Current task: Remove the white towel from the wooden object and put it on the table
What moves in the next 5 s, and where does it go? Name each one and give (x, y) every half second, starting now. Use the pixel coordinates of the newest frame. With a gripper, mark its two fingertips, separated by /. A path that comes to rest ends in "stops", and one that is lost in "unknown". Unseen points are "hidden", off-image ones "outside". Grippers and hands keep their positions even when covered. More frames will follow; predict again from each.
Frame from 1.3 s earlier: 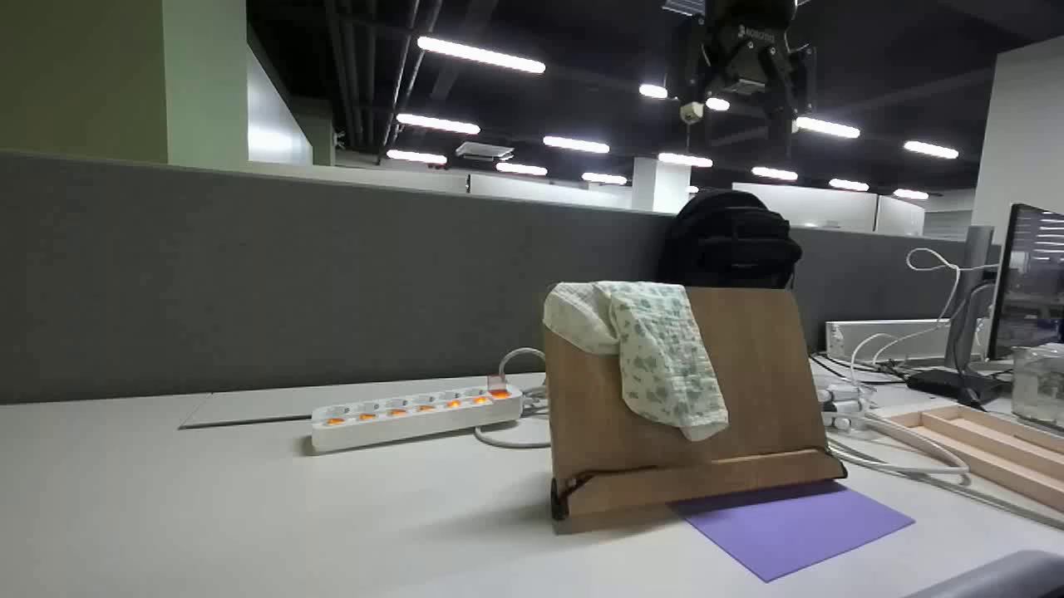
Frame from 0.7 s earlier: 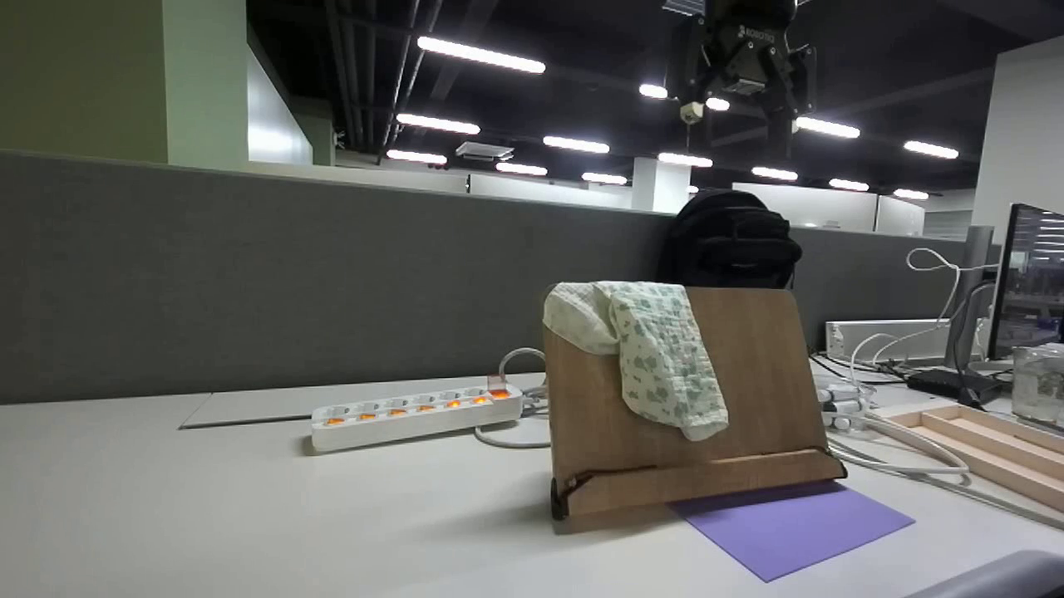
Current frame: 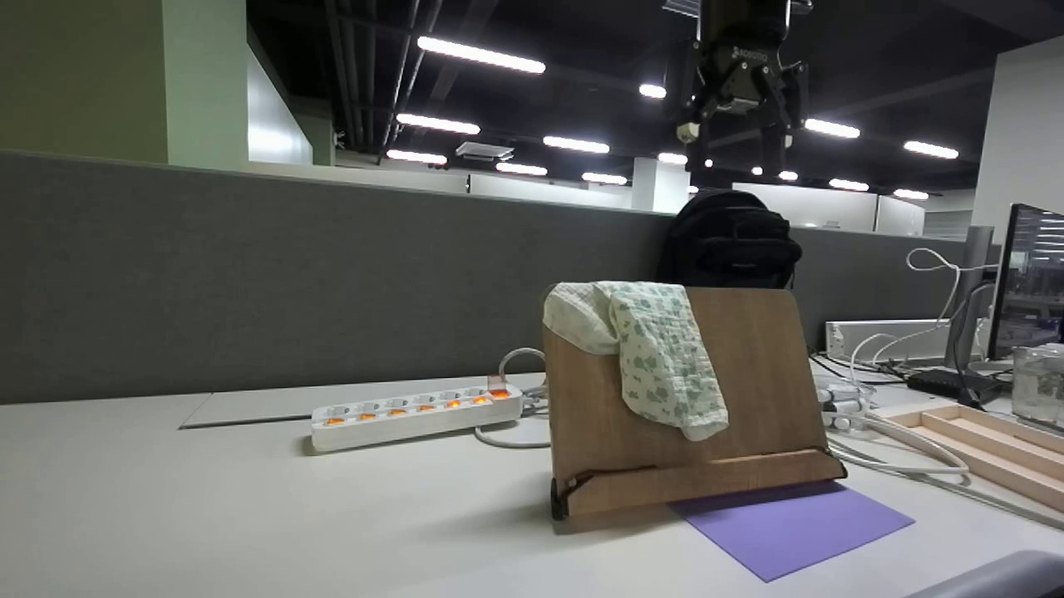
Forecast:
white towel with green pattern: (648, 349) (648, 349) (648, 349) (648, 349) (642, 351) (614, 355) (512, 331) (470, 400) (450, 472) (448, 503) (447, 507)
black two-finger gripper: (693, 166)/(771, 173) (669, 225)/(738, 227) (645, 272)/(704, 272) (625, 300)/(674, 297) (616, 312)/(647, 307) (602, 312)/(614, 308) (517, 275)/(525, 272) (472, 329)/(481, 326) (445, 392)/(461, 386) (436, 395)/(479, 383) (436, 362)/(499, 346)

